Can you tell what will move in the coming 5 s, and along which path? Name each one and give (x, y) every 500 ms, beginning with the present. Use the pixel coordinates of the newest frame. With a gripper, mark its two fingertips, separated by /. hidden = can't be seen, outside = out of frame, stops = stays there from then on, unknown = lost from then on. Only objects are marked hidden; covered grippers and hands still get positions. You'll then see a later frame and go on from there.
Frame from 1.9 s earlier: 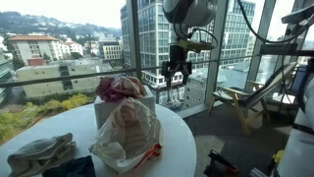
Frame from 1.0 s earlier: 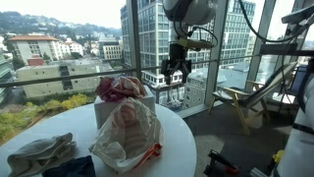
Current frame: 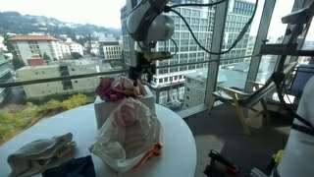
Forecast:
dark pink cloth: (110, 89) (110, 89) (110, 89) (110, 91) (110, 90) (110, 86) (110, 73) (109, 60) (125, 65) (141, 72) (144, 82)
gripper: (150, 83)/(137, 87) (123, 78)/(110, 81) (112, 82)/(100, 86) (111, 89)/(103, 93) (107, 88)/(104, 89) (108, 68)/(106, 68) (107, 43)/(105, 42) (107, 18)/(105, 17) (128, 32)/(126, 31) (140, 34)/(138, 33) (138, 43)/(136, 42)

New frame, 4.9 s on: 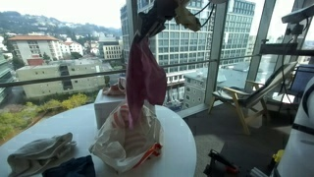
dark pink cloth: (145, 81) (141, 89) (136, 98) (133, 110) (127, 118) (135, 120) (138, 123) (135, 129) (134, 133) (134, 138) (133, 139)
gripper: (139, 42)/(137, 42) (134, 51)/(132, 51) (126, 56)/(124, 56) (125, 71)/(123, 71) (127, 80)/(125, 80) (142, 85)/(140, 85) (140, 92)/(139, 93) (128, 102)/(126, 104) (126, 117)/(125, 118) (133, 133)/(132, 134) (135, 133)/(133, 136)

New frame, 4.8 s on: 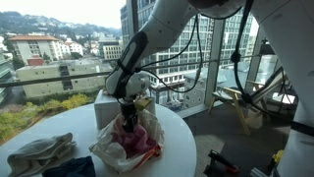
dark pink cloth: (134, 140) (131, 138) (132, 133) (136, 133) (137, 136) stops
white and red plastic bag: (128, 140) (127, 132) (128, 127) stops
gripper: (134, 136)/(133, 137) (129, 120)/(123, 126) (124, 95)/(113, 97) (136, 106)/(123, 104) (138, 117)/(124, 114) (127, 107)/(114, 102) (120, 87)/(108, 84) (129, 76)/(118, 77) (135, 77)/(125, 81) (136, 83)/(126, 87) (128, 85)/(124, 87)

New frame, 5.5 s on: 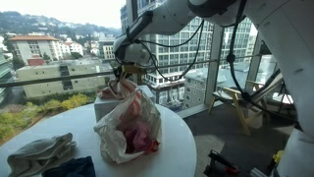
peach cloth: (118, 89) (112, 79) (112, 69) (124, 70) (137, 84) (142, 103) (141, 112) (140, 120) (139, 125) (139, 129) (139, 131)
gripper: (120, 82)/(119, 82) (112, 62)/(111, 62) (111, 45)/(110, 44) (124, 39)/(123, 38) (135, 53)/(134, 52) (139, 76)/(138, 75) (127, 83)/(126, 83) (130, 96)/(129, 96) (134, 111)/(133, 111) (132, 117)/(131, 117) (132, 132)/(131, 132)

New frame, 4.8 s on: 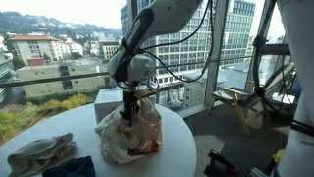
gripper: (132, 126)/(131, 126) (134, 136)/(133, 136) (128, 120)/(122, 125) (128, 102)/(117, 107) (131, 105)/(122, 109) (133, 114)/(125, 120) (137, 139)/(134, 149) (139, 153)/(141, 165) (136, 154)/(137, 167) (135, 158)/(137, 168) (135, 162)/(136, 165)

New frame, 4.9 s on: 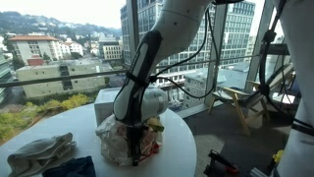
peach cloth: (139, 136) (139, 136) (138, 132) (136, 130) (139, 137) (138, 139) stops
white and red plastic bag: (130, 133) (129, 135) (128, 132) (128, 130) (130, 141) stops
gripper: (135, 162)/(136, 165) (132, 167)/(132, 167) (124, 152)/(124, 152) (123, 139)/(123, 139) (135, 149)/(135, 152) (135, 138)/(135, 149) (141, 136)/(141, 151) (138, 129)/(138, 146) (146, 129)/(145, 146) (149, 131)/(149, 149) (147, 133)/(147, 151)

